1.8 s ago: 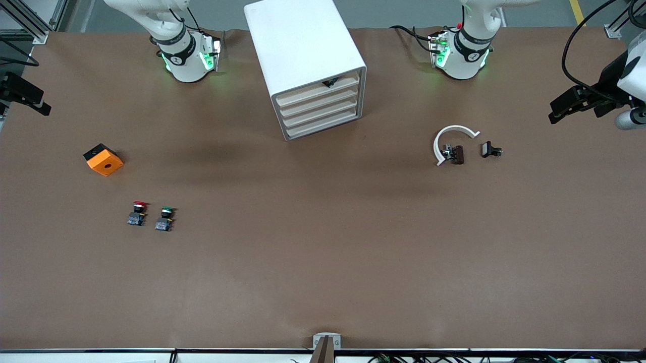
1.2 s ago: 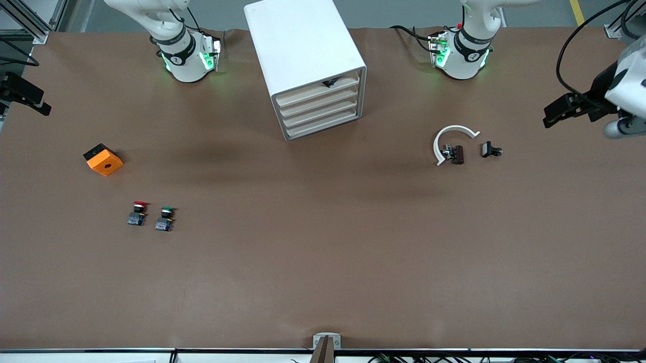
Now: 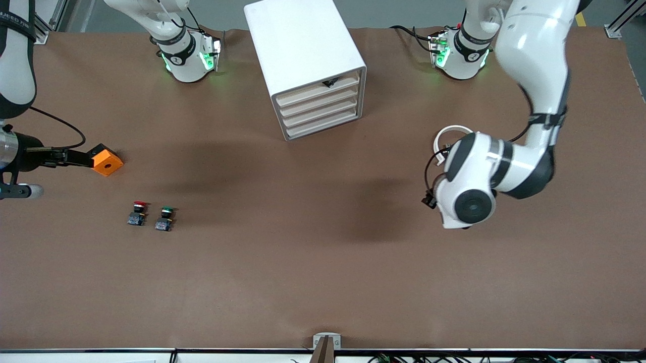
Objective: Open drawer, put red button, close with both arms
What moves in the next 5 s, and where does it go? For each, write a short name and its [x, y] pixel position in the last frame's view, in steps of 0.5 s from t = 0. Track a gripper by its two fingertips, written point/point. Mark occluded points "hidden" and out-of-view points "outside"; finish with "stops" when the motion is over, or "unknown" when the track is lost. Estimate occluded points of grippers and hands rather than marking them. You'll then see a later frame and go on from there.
red push button: [137, 213] [137, 213] [137, 213] [137, 213] [137, 213] [137, 213] [139, 212] [151, 207] [183, 193] [230, 174] [286, 146]
white drawer: [313, 77] [313, 77] [313, 77] [313, 77] [313, 77] [313, 77] [313, 78] [317, 89] [324, 110] [328, 122] [329, 124]
robot's left gripper: [428, 192]/[446, 168] [391, 176]/[394, 149] [364, 153]/[362, 128] [344, 136]/[343, 119] [336, 126]/[333, 104] [332, 117]/[329, 98] [327, 108]/[326, 97] [332, 115]/[331, 112] [339, 140]/[338, 137] [350, 161]/[348, 153] [364, 188]/[360, 162]
robot's right gripper: [56, 165]/[91, 164] [67, 198]/[100, 200] [99, 220]/[127, 222] [113, 221]/[139, 223] [121, 217]/[147, 219] [127, 217]/[146, 219] [134, 215]/[145, 216] [140, 211]/[151, 214] [172, 196]/[182, 201] [223, 175]/[234, 181] [279, 148]/[289, 156]

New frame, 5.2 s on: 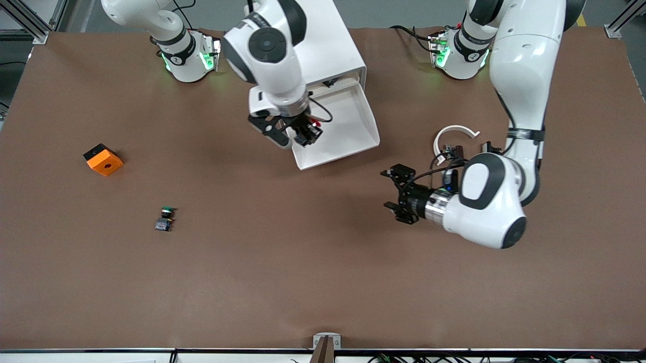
red push button: [311, 132] [336, 130] [344, 132] [345, 132] [345, 132] [345, 132] [345, 132] [345, 132] [345, 131] [342, 124] [340, 118]
white drawer: [329, 124] [329, 124] [329, 124] [329, 124] [329, 124] [329, 124] [329, 124] [329, 124] [328, 122] [326, 116] [323, 109]
robot's left gripper: [386, 203]/[382, 174] [427, 215]/[426, 182] [457, 217]/[463, 184] [498, 214]/[512, 181] [514, 207]/[539, 182] [523, 170]/[554, 153] [465, 173]/[495, 163] [410, 179]/[439, 171] [381, 183]/[407, 176] [361, 171]/[387, 164] [347, 146]/[372, 138]
robot's right gripper: [302, 134]/[312, 141] [330, 131]/[339, 138] [337, 132]/[346, 140] [337, 130]/[353, 143] [314, 138]/[337, 157] [226, 162]/[258, 176] [119, 171]/[156, 175] [60, 165]/[96, 167] [47, 165]/[85, 168] [40, 159]/[80, 162] [10, 135]/[52, 139]

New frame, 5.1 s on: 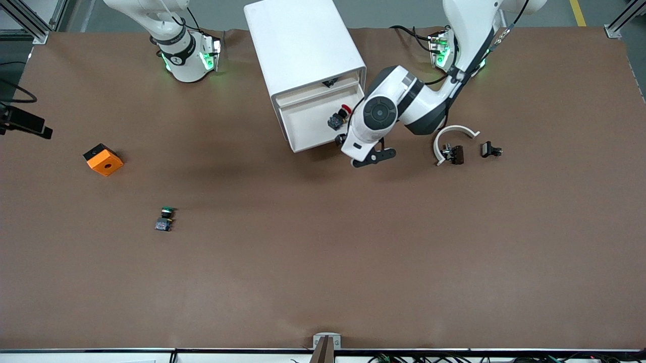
white drawer: [323, 108] [317, 91] [313, 77] stops
robot's left gripper: [344, 142]/[370, 134] [335, 124]/[361, 118] [326, 114]/[351, 107] [321, 110]/[345, 102] [343, 157]/[368, 144] [416, 185]/[443, 167] [507, 183]/[536, 161] [564, 159]/[605, 144] [584, 123]/[631, 116] [566, 102]/[609, 96] [550, 96]/[593, 92]
robot's right gripper: [7, 130]/[50, 134] [17, 128]/[58, 132] [29, 122]/[69, 124] [31, 117]/[71, 119] stops

